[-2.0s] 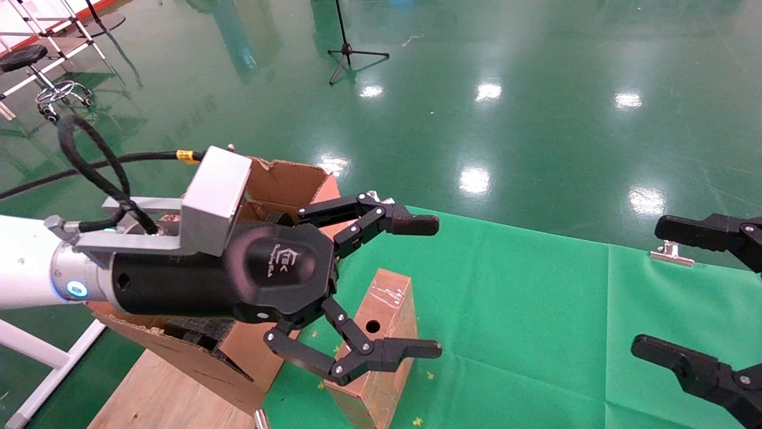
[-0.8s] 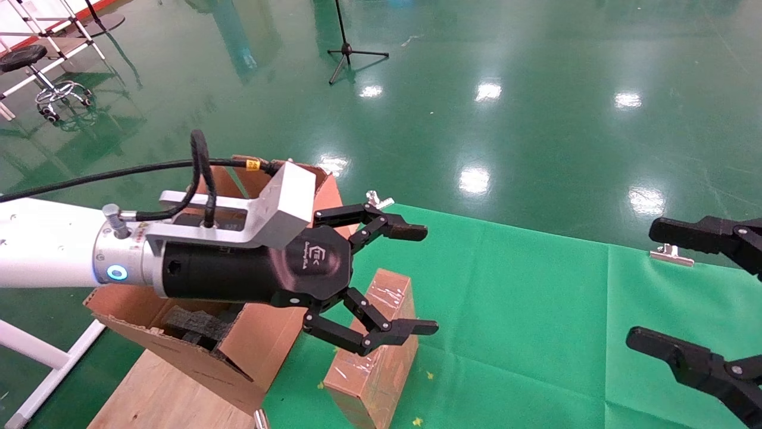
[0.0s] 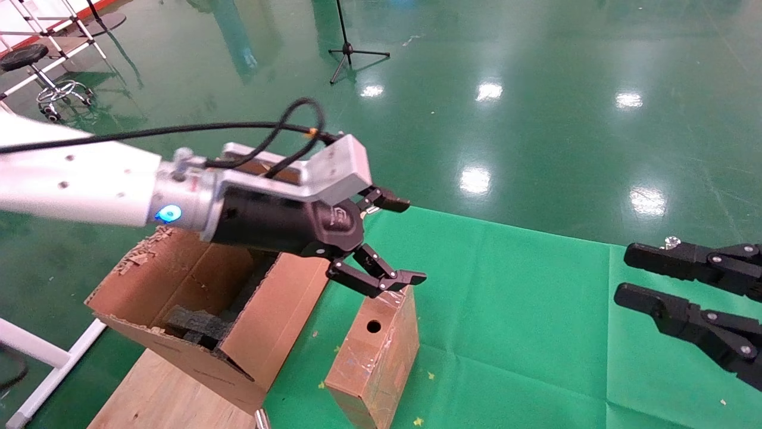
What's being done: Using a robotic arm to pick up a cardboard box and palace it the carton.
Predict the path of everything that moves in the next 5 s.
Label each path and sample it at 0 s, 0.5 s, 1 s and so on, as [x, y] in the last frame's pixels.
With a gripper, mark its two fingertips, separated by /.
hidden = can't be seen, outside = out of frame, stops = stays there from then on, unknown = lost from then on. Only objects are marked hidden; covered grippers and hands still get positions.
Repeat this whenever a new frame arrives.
small brown cardboard box: [374, 349] [374, 349] [374, 349] [374, 349] [374, 349] [373, 349] [371, 348] [380, 319] [332, 156] [282, 153] [235, 198]
robot's left gripper: [422, 280]/[413, 220] [419, 293]/[394, 248] [399, 331]/[371, 286] [404, 332]/[369, 291] [415, 320]/[379, 281] [415, 318]/[380, 281] [411, 316]/[385, 287] [409, 260]/[397, 247] [316, 84]/[305, 75] [203, 105]/[193, 95] [184, 171]/[176, 162]
robot's right gripper: [746, 331]/[755, 285] [744, 312]/[747, 300] [744, 309]/[746, 303] [744, 309]/[746, 303] [745, 309]/[746, 303] [744, 315]/[748, 297] [749, 338]/[760, 281] outside outside stops

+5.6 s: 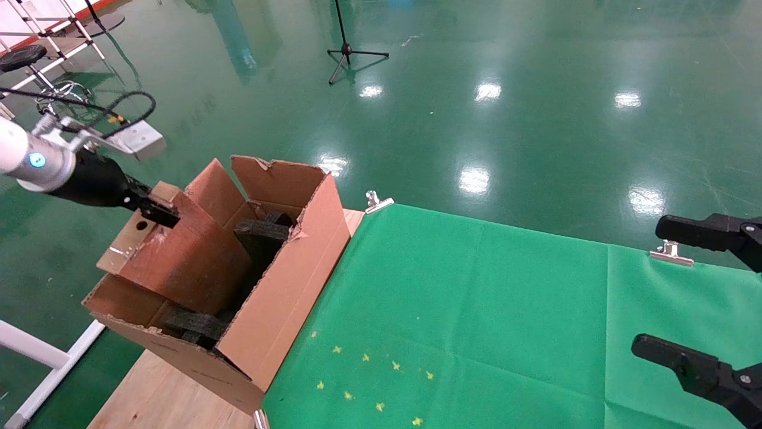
small brown cardboard box: [179, 253] [188, 263] [196, 272] [203, 277] [209, 278] [214, 279] [228, 290] [233, 294] [233, 294] [233, 294] hidden
robot's left gripper: [176, 209]/[168, 201] [182, 221]/[174, 214] [196, 243]/[188, 236] [209, 263]/[201, 257] [214, 261]/[205, 255] [215, 262]/[200, 250] [237, 214]/[212, 194] [259, 198]/[233, 170] [300, 209]/[278, 177] [355, 227]/[337, 187] [398, 254]/[385, 199]

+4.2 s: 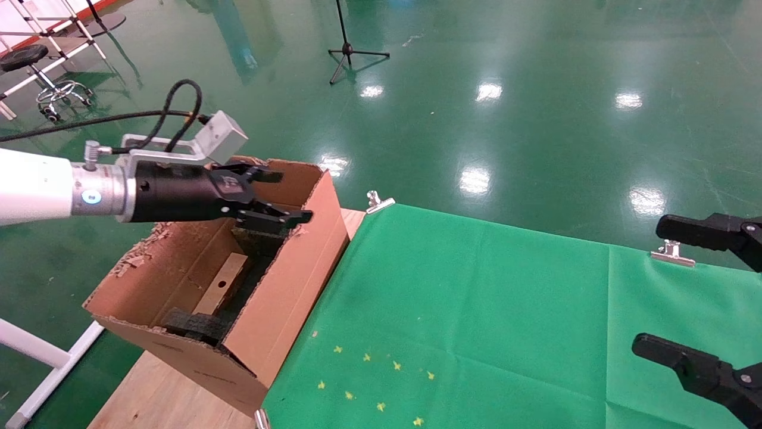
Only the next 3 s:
robot's left gripper: [323, 215]/[303, 181] [374, 237]/[357, 192] [412, 269]/[401, 206] [433, 325]/[431, 230] [434, 349]/[436, 240] [434, 342]/[435, 237] [434, 341]/[434, 236]

